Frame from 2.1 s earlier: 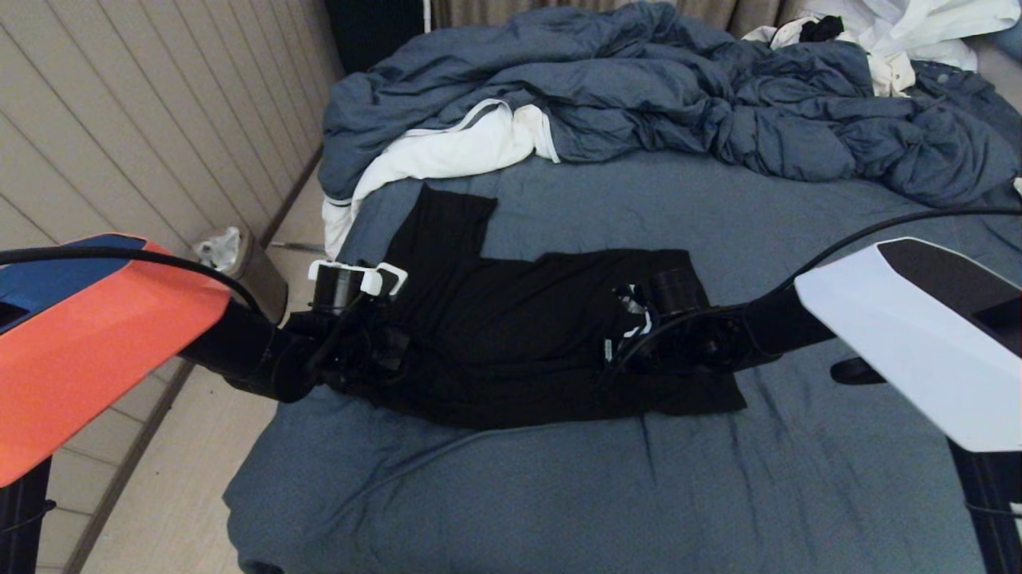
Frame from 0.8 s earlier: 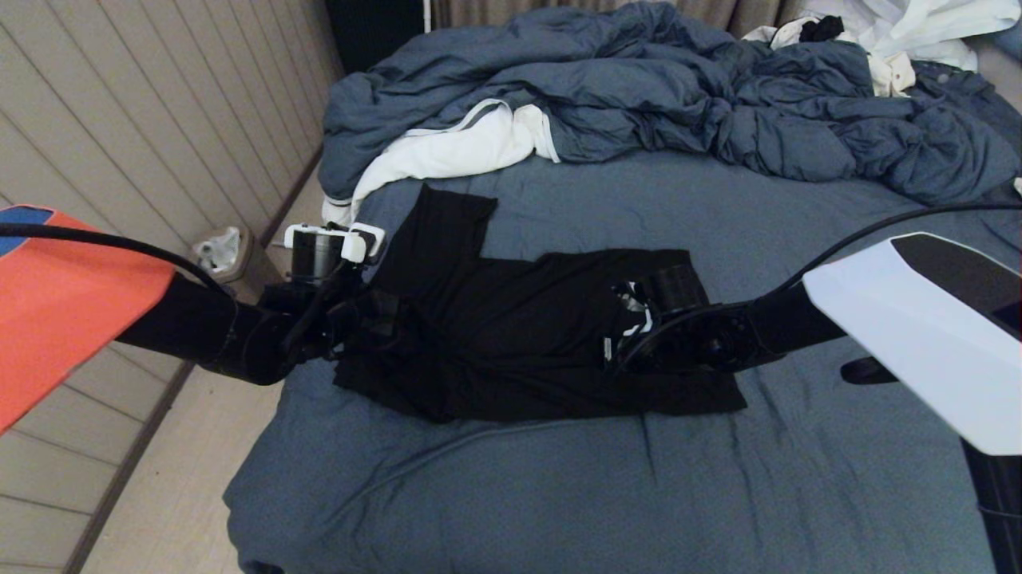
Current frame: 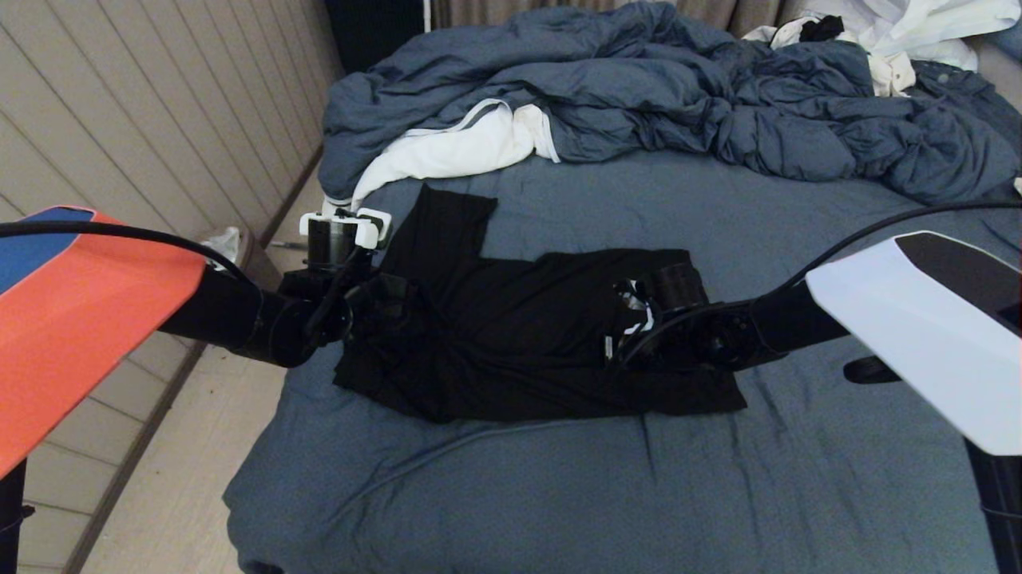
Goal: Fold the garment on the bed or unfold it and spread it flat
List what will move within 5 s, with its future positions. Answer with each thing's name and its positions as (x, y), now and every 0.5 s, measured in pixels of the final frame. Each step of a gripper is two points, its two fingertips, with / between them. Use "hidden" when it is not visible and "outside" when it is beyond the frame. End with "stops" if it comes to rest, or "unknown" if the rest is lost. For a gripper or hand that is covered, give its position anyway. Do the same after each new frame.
robot's left gripper: (355, 269)/(418, 285) (361, 285)/(424, 303) (378, 307)/(442, 315) (370, 335)/(420, 337) (398, 342)/(399, 342) (422, 358)/(423, 358) (404, 340)/(405, 340) (397, 304)/(398, 304) (386, 265)/(387, 265) (385, 270)/(386, 270) (358, 334)/(373, 331)

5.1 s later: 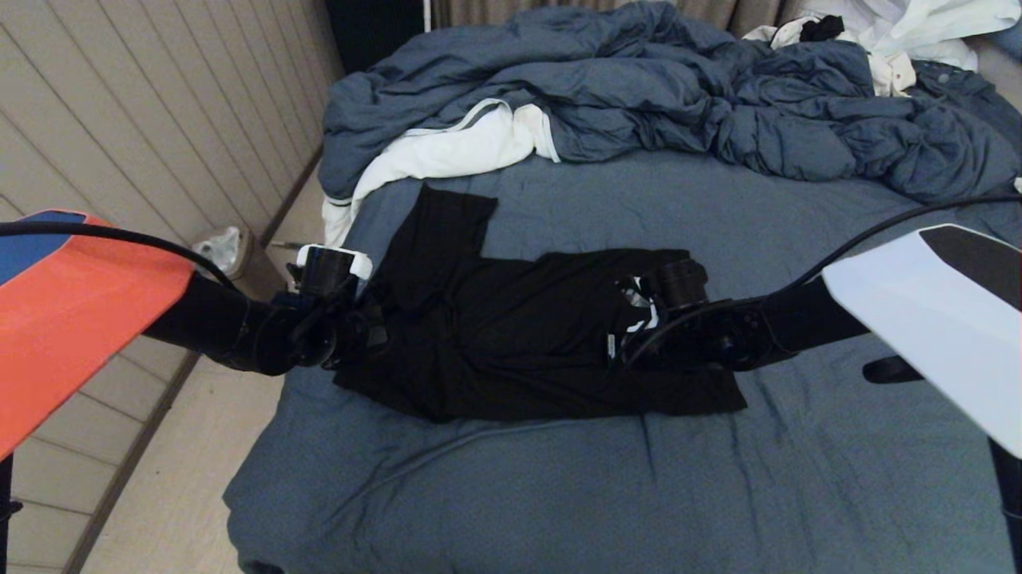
robot's left gripper: (352, 333)/(378, 327) (345, 342)/(393, 330) (346, 351)/(395, 340) (368, 352)/(370, 351) (347, 389)/(350, 388) (341, 428)/(344, 427) (348, 420)/(351, 419) (308, 389)/(349, 379) (279, 378)/(338, 360) (273, 363)/(339, 343) (278, 303)/(348, 282)

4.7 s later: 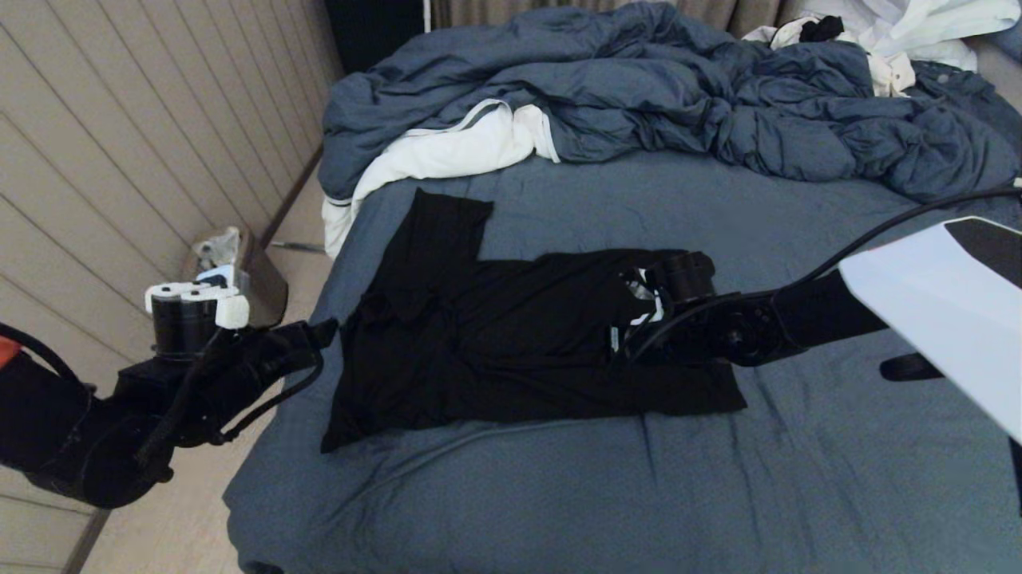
robot's left gripper: (269, 344)/(337, 322) (309, 291)/(362, 276) (408, 313)/(410, 313) (436, 351)/(437, 351) (416, 327)/(417, 327) (417, 315)/(419, 315) (409, 286)/(410, 286) (402, 257)/(403, 257) (396, 275)/(397, 275) (387, 305)/(388, 305) (385, 284)/(386, 284)

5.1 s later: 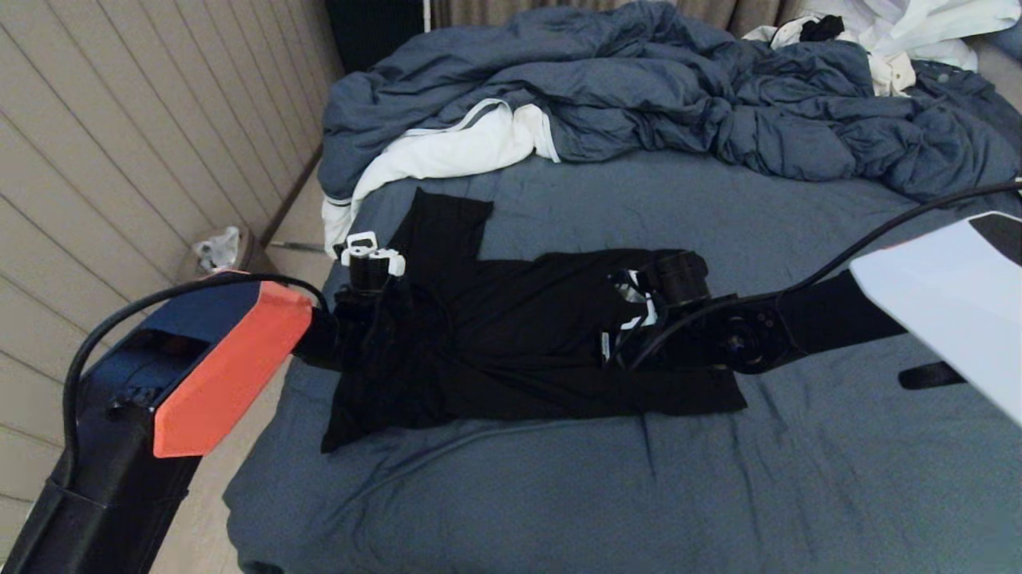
robot's left gripper: (384, 279)/(385, 279) (387, 274)/(388, 274) (388, 259)/(389, 259) (362, 364)/(364, 363) (347, 390)/(350, 389) (333, 399)/(370, 382) (325, 401)/(375, 378) (322, 402)/(378, 376) stops
robot's right gripper: (597, 360)/(598, 360) (596, 361)/(598, 361) (599, 355)/(601, 355) (681, 362)/(683, 362) (740, 371)/(742, 371) (739, 378)/(772, 384) (715, 398)/(762, 406) (689, 392)/(740, 404) (694, 387)/(728, 396) (710, 393)/(712, 394) (710, 394)/(712, 394)

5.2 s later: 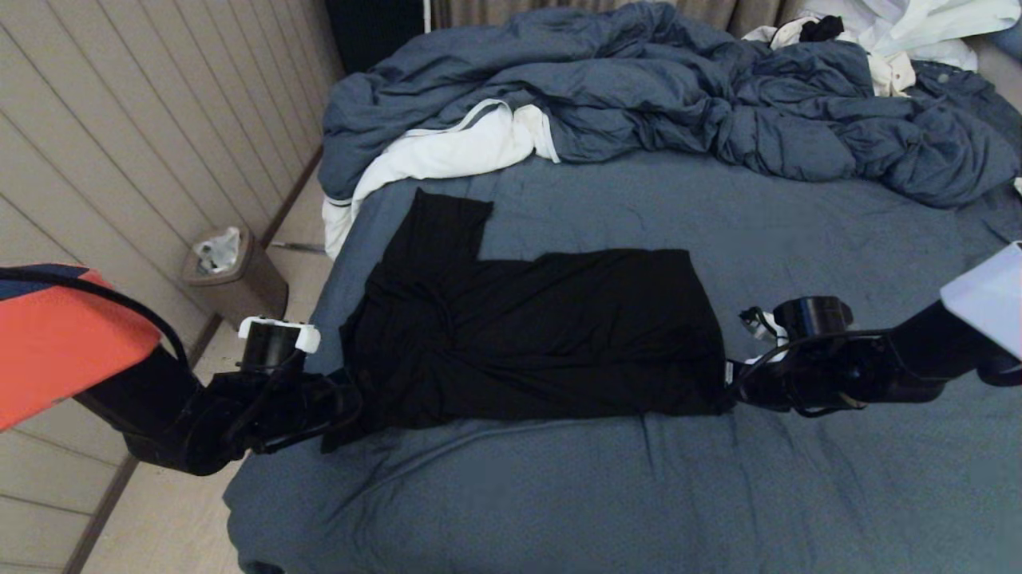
black shirt: (517, 332) (517, 332) (517, 332) (517, 332) (517, 332) (517, 332) (517, 332) (517, 333) (518, 342) (521, 365) (523, 388)
robot's left gripper: (331, 409)/(387, 380) (339, 416)/(394, 384) (349, 433)/(406, 398) (347, 422)/(401, 380) (349, 424)/(401, 386) (369, 410)/(383, 399) (380, 402)/(381, 401) (364, 401)/(366, 400) (347, 417)/(348, 416) (329, 452)/(331, 451) (324, 498)/(326, 496)
robot's right gripper: (711, 394)/(712, 395) (710, 388)/(711, 388) (709, 389)/(711, 389) (710, 388)/(712, 388) (711, 387)/(712, 387) (711, 386)/(713, 387) (711, 385)/(713, 386) (717, 394)/(719, 395) (741, 418)/(743, 418) (769, 438)/(771, 438) (776, 468)/(778, 468)

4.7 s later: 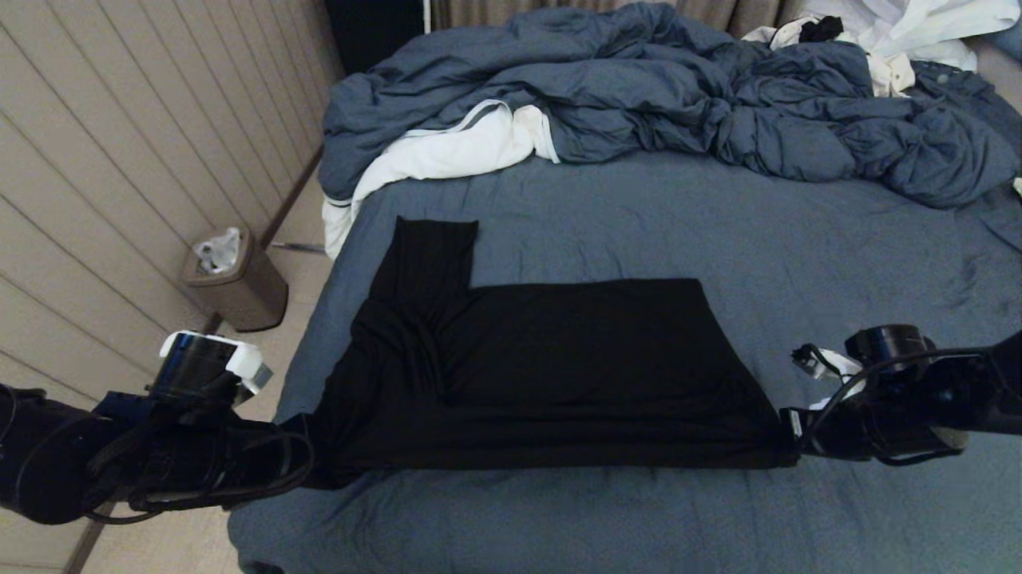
black shirt: (522, 373) (524, 395) (527, 407) stops
robot's left gripper: (326, 463)/(328, 462) (323, 505)/(325, 504) (300, 528)/(332, 512) (265, 449)/(321, 418) (308, 308)/(310, 307) (360, 262)/(361, 261) (393, 280)/(406, 273) (376, 295)/(410, 278) (364, 293)/(404, 272) (364, 300)/(407, 279) (381, 292)/(391, 287)
robot's right gripper: (772, 449)/(774, 450) (777, 470)/(779, 471) (761, 470)/(796, 474) (760, 414)/(813, 424) (779, 304)/(781, 305) (731, 261)/(733, 261) (716, 258)/(717, 259) (706, 259)/(708, 260) (701, 261)/(702, 262) stops

